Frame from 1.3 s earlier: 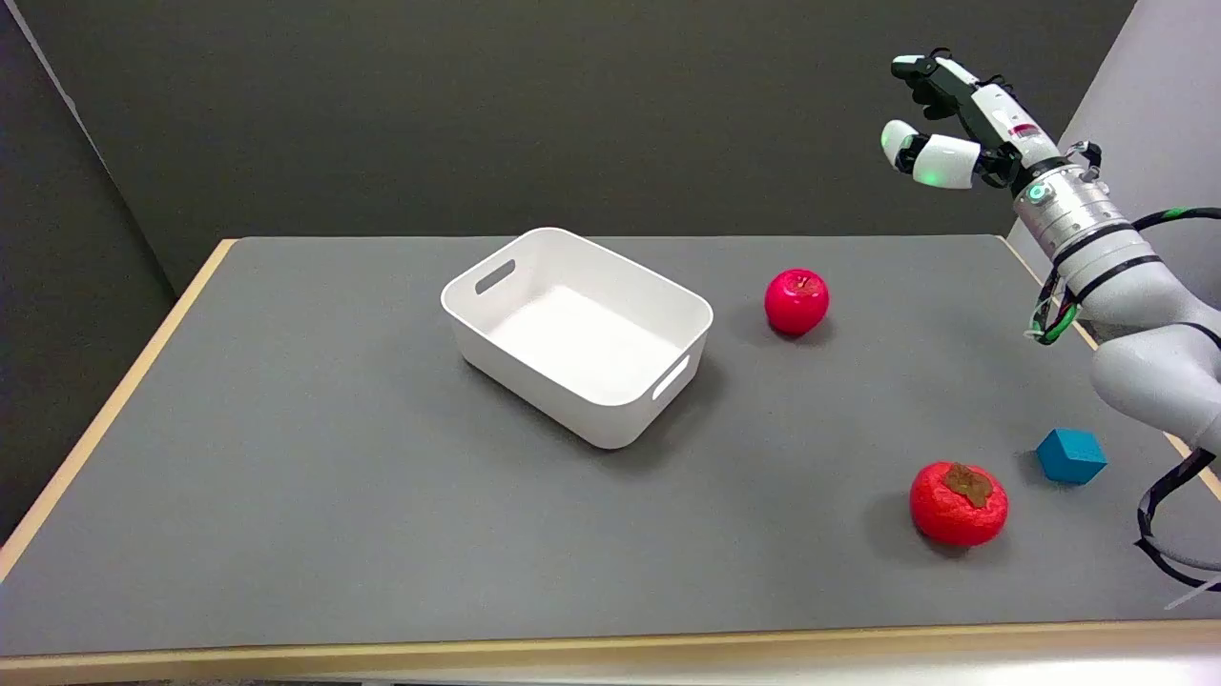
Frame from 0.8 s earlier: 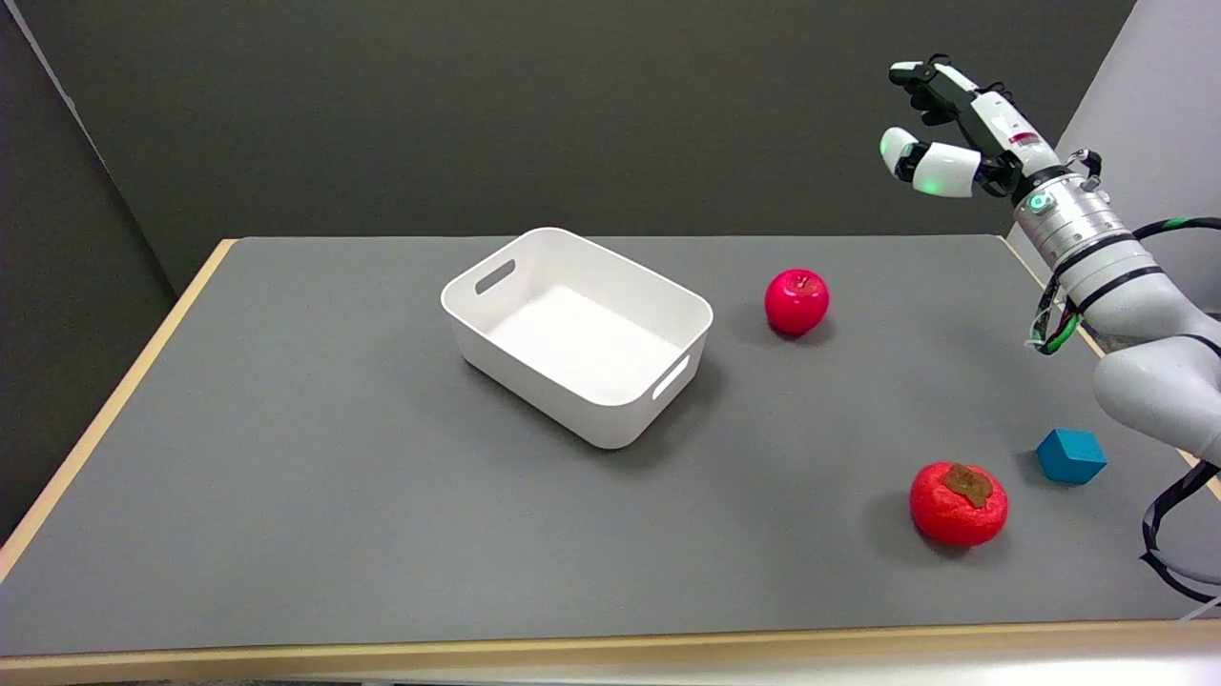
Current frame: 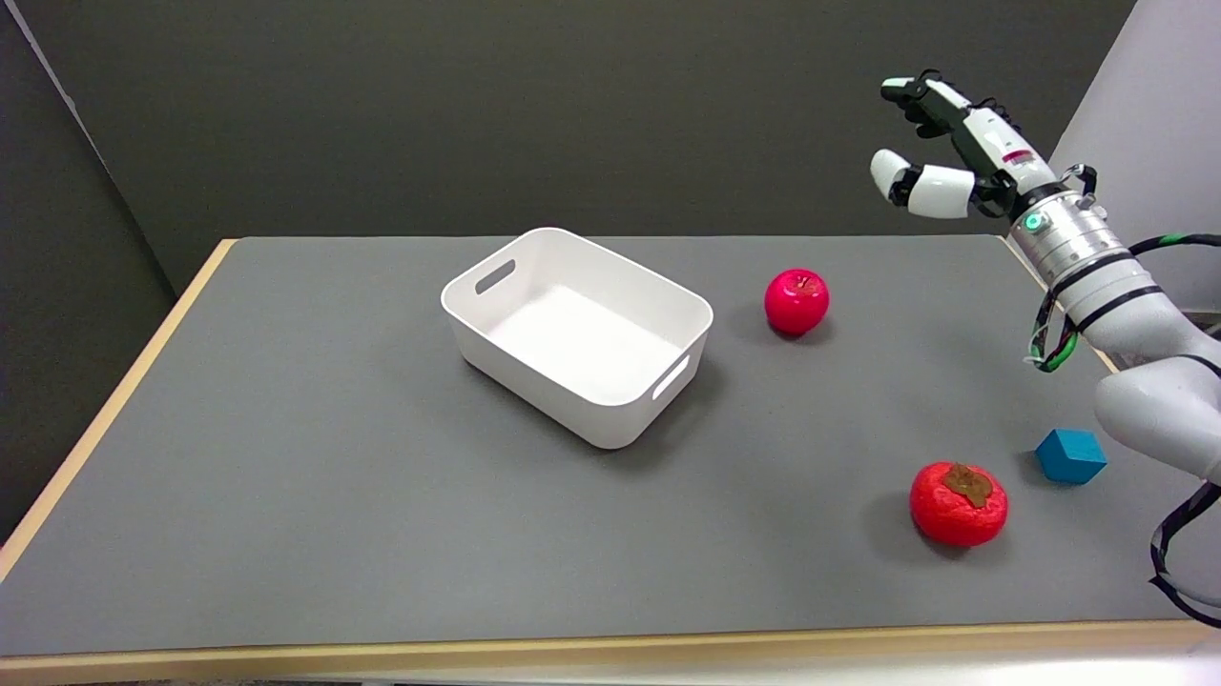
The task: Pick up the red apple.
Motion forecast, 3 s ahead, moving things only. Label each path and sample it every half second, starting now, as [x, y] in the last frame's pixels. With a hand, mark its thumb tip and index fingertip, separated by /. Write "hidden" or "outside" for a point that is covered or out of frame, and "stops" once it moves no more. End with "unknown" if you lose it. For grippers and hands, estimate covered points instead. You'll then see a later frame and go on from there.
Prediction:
robot hand: [879, 156]/[883, 84] [858, 219]/[860, 135] [807, 266]/[813, 175] [769, 305]/[777, 214] [758, 326]/[762, 253] [748, 351]/[765, 290] [738, 326]/[754, 265]

